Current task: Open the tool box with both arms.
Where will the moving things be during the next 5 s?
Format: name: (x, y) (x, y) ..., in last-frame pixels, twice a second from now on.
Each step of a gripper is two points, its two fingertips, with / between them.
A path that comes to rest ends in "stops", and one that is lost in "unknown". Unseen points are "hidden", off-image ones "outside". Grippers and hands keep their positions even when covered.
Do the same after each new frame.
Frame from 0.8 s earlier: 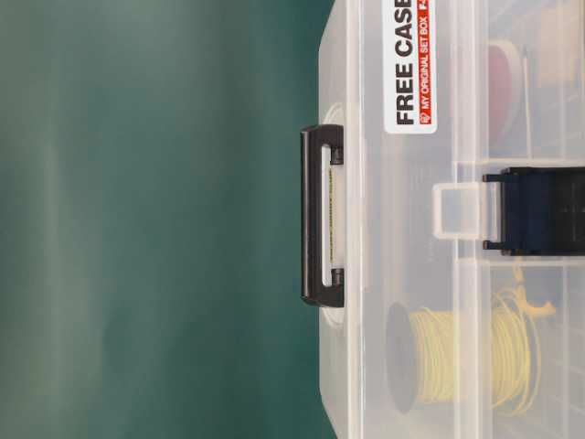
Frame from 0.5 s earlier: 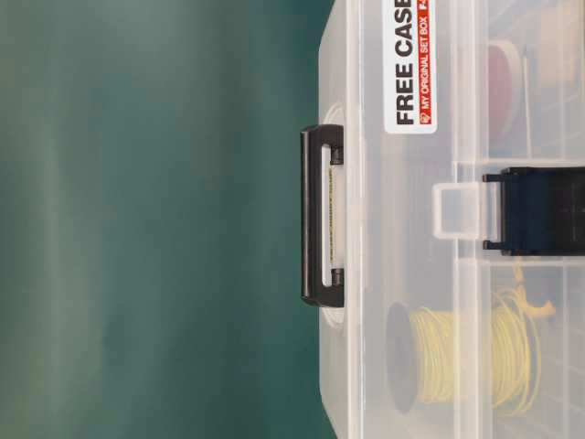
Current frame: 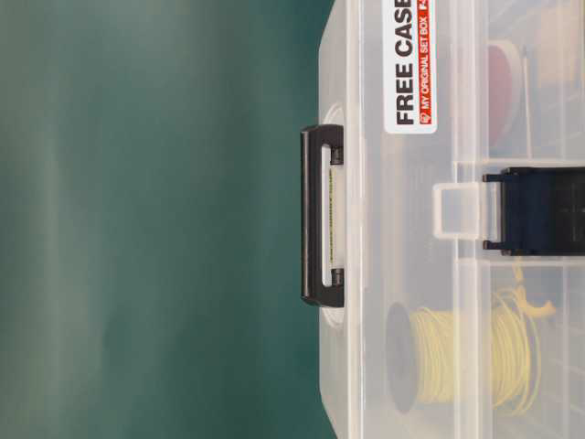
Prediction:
translucent toolbox lid: (389, 219) (389, 219) (373, 219) (357, 219) (330, 219) (306, 219) (291, 219) (282, 221) (284, 222) (290, 224) (313, 224)
left gripper: outside outside outside outside outside outside outside (249, 26)/(259, 24) (249, 38)/(259, 36) (256, 53)/(266, 50) (265, 38)/(274, 33)
right gripper: outside outside outside outside outside outside outside (261, 418)/(271, 421) (265, 404)/(275, 408) (279, 392)/(290, 396) (283, 408)/(293, 413)

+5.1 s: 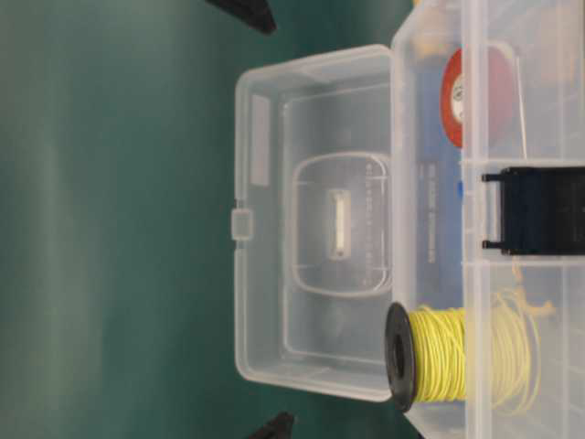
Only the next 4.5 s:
left gripper: (266, 34)/(275, 29) (250, 2)/(258, 0) (262, 38)/(273, 31) (261, 37)/(279, 11) outside outside outside outside outside outside
right gripper: (283, 412)/(293, 417) (277, 433)/(287, 436) (285, 402)/(297, 408) (285, 407)/(303, 426) outside outside outside outside outside outside

